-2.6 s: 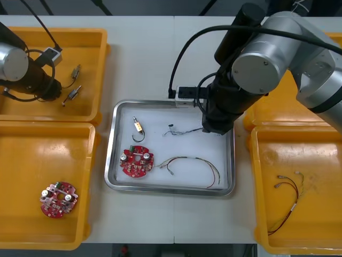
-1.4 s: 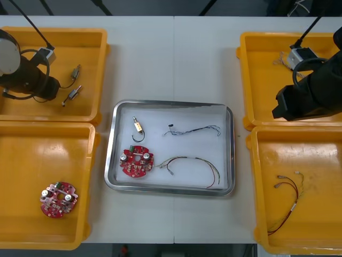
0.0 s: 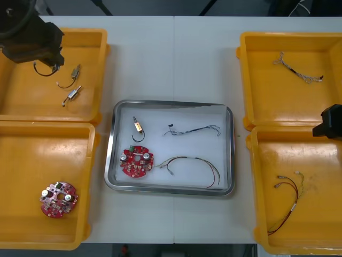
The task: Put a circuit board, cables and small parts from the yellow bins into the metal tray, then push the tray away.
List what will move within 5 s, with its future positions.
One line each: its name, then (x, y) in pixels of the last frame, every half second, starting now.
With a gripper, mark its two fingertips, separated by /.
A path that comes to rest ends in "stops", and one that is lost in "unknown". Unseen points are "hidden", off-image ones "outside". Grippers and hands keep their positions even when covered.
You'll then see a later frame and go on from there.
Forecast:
small metal motor with black wire: (52, 65) (79, 81) (102, 96) (122, 110) (143, 125) (149, 129) stops
left gripper: (54, 67)/(60, 63) (80, 81)/(87, 76) (102, 95)/(109, 92) (122, 110)/(129, 107) (142, 124)/(149, 122) (147, 128)/(153, 127) (146, 130)/(155, 128) (132, 126)/(144, 122) (100, 115)/(110, 109) (68, 103)/(76, 96) (41, 116)/(47, 108)
right gripper: (313, 129)/(317, 137) (312, 132)/(317, 140) (312, 133)/(317, 141) (312, 134)/(317, 142) (313, 135)/(317, 143) (313, 135)/(317, 143) (312, 135)/(317, 143) (304, 135)/(309, 143) (283, 135)/(289, 143) (262, 134)/(269, 142) (227, 151)/(235, 159)

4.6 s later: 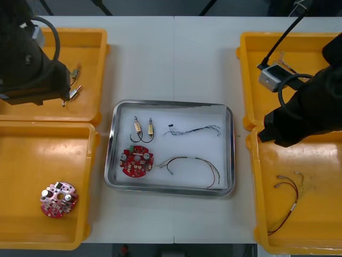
small metal motor with black wire: (150, 130) (150, 130) (150, 130) (150, 130) (149, 129) (149, 127) (148, 125) (152, 112) (154, 92) (160, 73) (157, 57)
small metal motor with black wire: (137, 128) (137, 128) (137, 128) (137, 128) (137, 128) (137, 126) (136, 124) (140, 110) (142, 91) (148, 70) (146, 57)
metal tray with white liner: (170, 148) (170, 148) (170, 148) (170, 148) (170, 147) (170, 144) (169, 141) (173, 127) (175, 105) (178, 86) (178, 68)
round red circuit board: (137, 161) (137, 161) (137, 161) (137, 161) (137, 160) (137, 158) (136, 157) (140, 141) (142, 119) (147, 97) (147, 83)
thin twisted grey cable: (193, 130) (193, 130) (193, 130) (193, 130) (193, 129) (192, 126) (192, 124) (194, 110) (195, 91) (198, 73) (195, 55)
red, black and yellow cable: (191, 166) (191, 166) (191, 166) (191, 166) (191, 165) (191, 163) (191, 160) (193, 145) (194, 123) (197, 103) (196, 84)
left gripper: (62, 101)/(69, 93) (37, 121)/(43, 113) (20, 138)/(27, 130) (14, 143)/(20, 135) (11, 144)/(18, 136) stops
right gripper: (258, 134)/(265, 142) (219, 154)/(228, 162) (183, 175)/(194, 179) (174, 182)/(178, 190) (172, 185)/(172, 195) (172, 183)/(172, 191) (172, 182)/(172, 188) (175, 165)/(175, 170) (174, 141)/(174, 146) (175, 119)/(175, 123) (177, 101)/(177, 106)

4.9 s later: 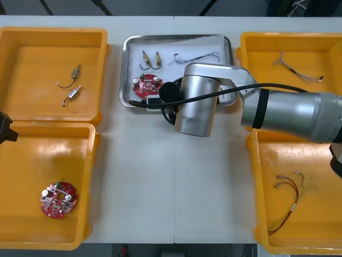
small metal motor with black wire: (158, 60) (157, 46) (154, 34) stops
small metal motor with black wire: (146, 59) (145, 45) (143, 34) stops
metal tray with white liner: (178, 71) (176, 56) (172, 44) stops
round red circuit board: (148, 86) (147, 70) (143, 58) stops
thin twisted grey cable: (195, 58) (193, 44) (190, 34) stops
red, black and yellow cable: (196, 87) (194, 71) (189, 60) stops
right gripper: (177, 104)/(177, 109) (178, 87)/(178, 92) (174, 74)/(174, 79) (173, 73)/(173, 81) (173, 71)/(173, 83) (204, 75)/(206, 86) (235, 79)/(240, 89) (272, 96)/(277, 104) (304, 116)/(309, 124) (316, 129)/(321, 137) (319, 132)/(323, 140)

